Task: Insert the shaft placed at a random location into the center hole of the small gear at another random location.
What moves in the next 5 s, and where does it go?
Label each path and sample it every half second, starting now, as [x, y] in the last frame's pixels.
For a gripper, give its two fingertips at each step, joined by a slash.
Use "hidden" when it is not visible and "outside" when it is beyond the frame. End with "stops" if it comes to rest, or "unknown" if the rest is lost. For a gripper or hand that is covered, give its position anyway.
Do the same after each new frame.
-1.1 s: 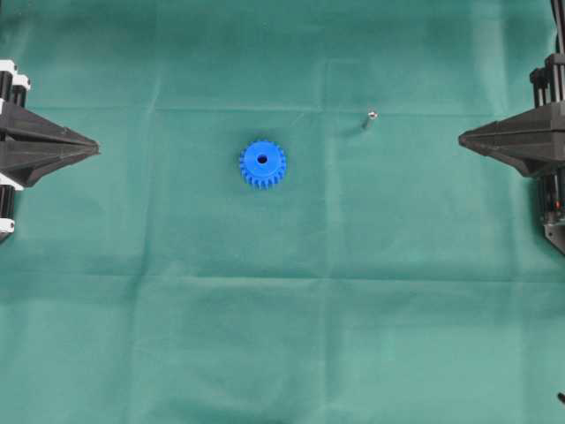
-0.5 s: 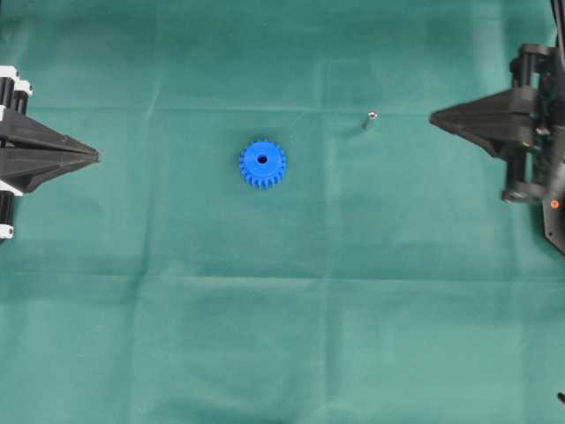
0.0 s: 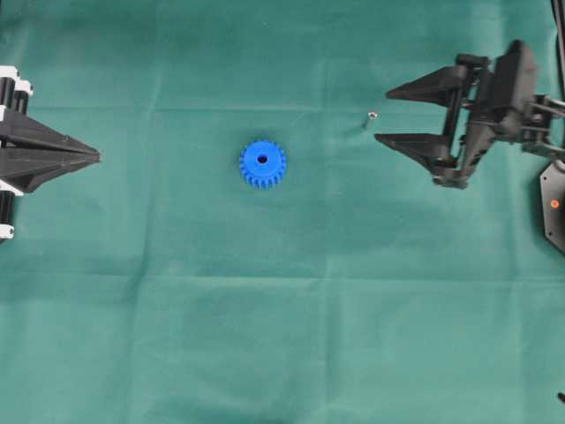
small metal shaft: [369, 120] [369, 120] [369, 120] [369, 118] [367, 106] [364, 106] [322, 125] [277, 144] [262, 152] stops
robot's right gripper: [371, 136]/[382, 89] [359, 134]/[373, 93] [359, 124]/[369, 98] [363, 113]/[366, 107] [360, 100]/[363, 93] [361, 99]/[364, 92] [311, 124]/[313, 117] [263, 144]/[264, 136] [251, 150]/[252, 142] stops

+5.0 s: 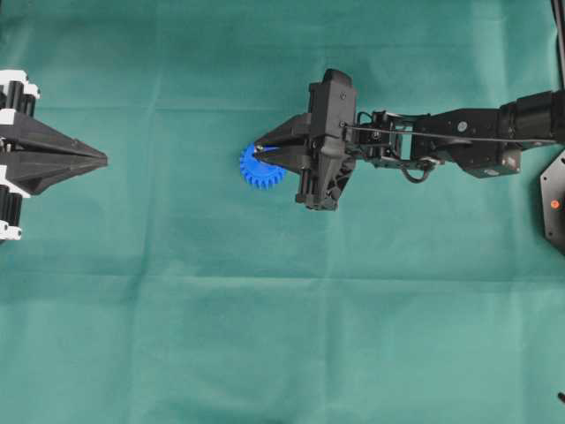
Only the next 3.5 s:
robot's right gripper: [249, 153]/[250, 146] [247, 149]/[248, 141] [247, 151]/[248, 143] [249, 156]/[250, 148] [251, 158]/[252, 151] [251, 174]/[256, 136] [245, 170]/[250, 127] [244, 165]/[249, 120]

